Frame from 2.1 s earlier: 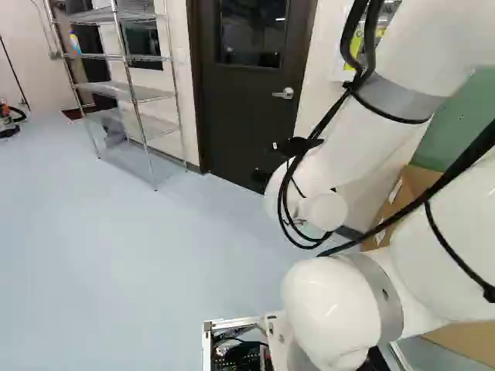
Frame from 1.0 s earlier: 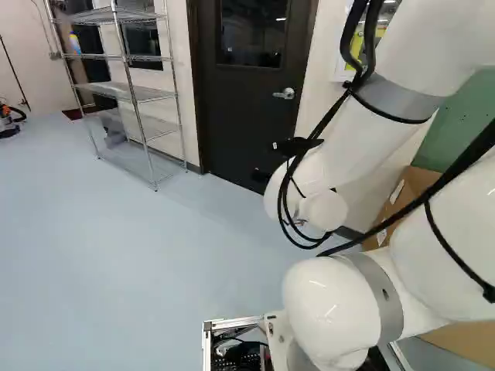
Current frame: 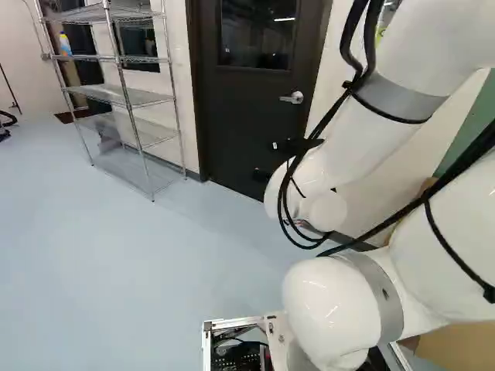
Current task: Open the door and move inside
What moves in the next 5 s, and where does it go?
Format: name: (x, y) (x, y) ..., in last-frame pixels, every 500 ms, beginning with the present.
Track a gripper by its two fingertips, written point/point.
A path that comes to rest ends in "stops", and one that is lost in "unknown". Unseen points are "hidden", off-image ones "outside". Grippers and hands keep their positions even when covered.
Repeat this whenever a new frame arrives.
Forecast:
dark door with window: (252, 92) (257, 94) (263, 97) (265, 99) (254, 102) (242, 105) (228, 108) (215, 110) (208, 113) stops

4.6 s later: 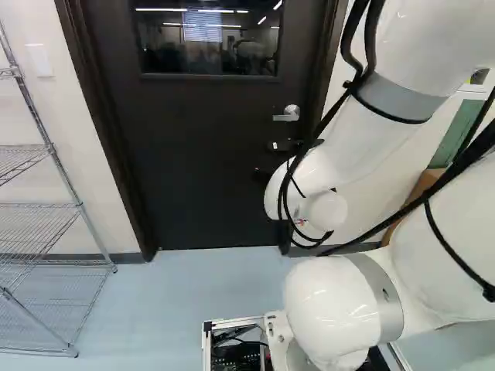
robot's right gripper: (256, 168)/(290, 166) (256, 159)/(289, 158) (255, 147)/(288, 146) (254, 135)/(287, 134) (254, 124)/(286, 124) (253, 113)/(286, 113) (251, 101)/(283, 101) (250, 101)/(281, 101) (249, 111)/(279, 111) (248, 118)/(277, 118) (248, 126)/(276, 126)

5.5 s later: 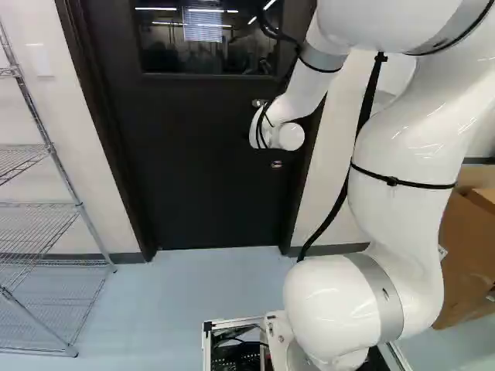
dark door with window: (210, 116) (210, 116) (210, 116) (210, 115) (210, 114) (208, 112) (204, 110) (199, 108) (196, 106) stops
robot's right gripper: (248, 133)/(275, 133) (247, 139)/(274, 139) (254, 138)/(281, 141) (262, 135)/(287, 143) (262, 132)/(286, 140) (258, 128)/(281, 137) (245, 126)/(268, 131) (236, 124)/(258, 128) (229, 122)/(251, 126) (230, 124)/(252, 128) (225, 127)/(249, 130)

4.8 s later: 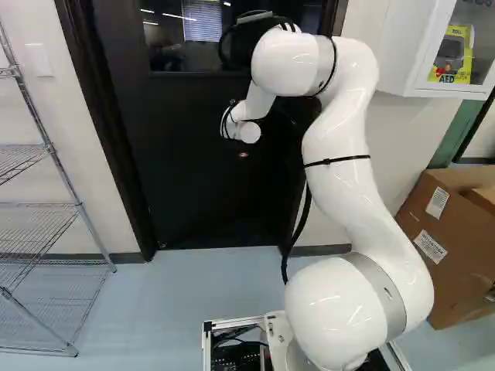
robot's right gripper: (228, 126)/(252, 130) (219, 130)/(243, 130) (209, 127)/(233, 126) (201, 125)/(225, 124) (199, 123)/(222, 121) (196, 123)/(219, 122) (195, 126)/(219, 124) (194, 129)/(219, 127) (195, 133)/(221, 130) (194, 137)/(221, 133) (197, 141)/(224, 135)

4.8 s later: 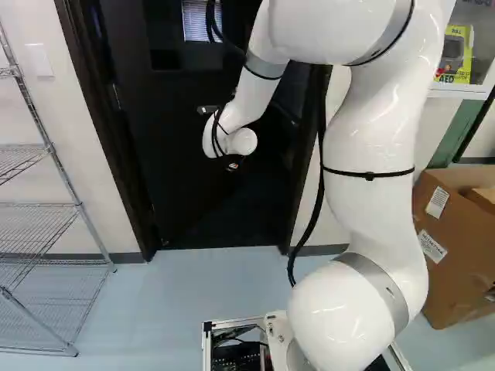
dark door with window: (186, 104) (186, 104) (186, 104) (186, 104) (186, 104) (186, 104) (186, 104) (187, 106) (187, 108) (189, 111) (193, 115)
robot's right gripper: (195, 139)/(222, 134) (201, 143)/(229, 138) (208, 146)/(237, 140) (216, 149)/(246, 143) (226, 153)/(257, 147) (231, 153)/(263, 148) stops

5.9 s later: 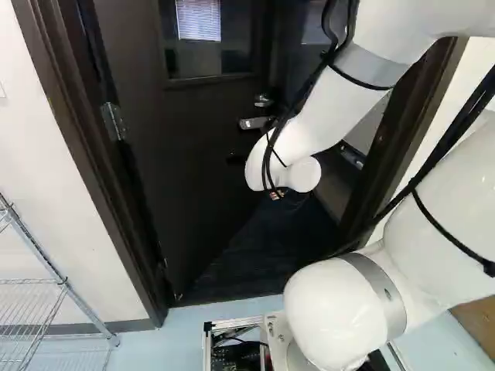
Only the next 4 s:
dark door with window: (200, 124) (207, 128) (214, 132) (216, 134) (217, 135) (213, 134) (206, 132) (196, 130) (188, 129)
robot's right gripper: (231, 153)/(263, 148) (231, 153)/(263, 148) (231, 153)/(263, 148) (230, 153)/(262, 148) (232, 150)/(263, 147) (232, 145)/(263, 146) (224, 141)/(254, 143) (214, 138)/(243, 139) (205, 135)/(233, 136)

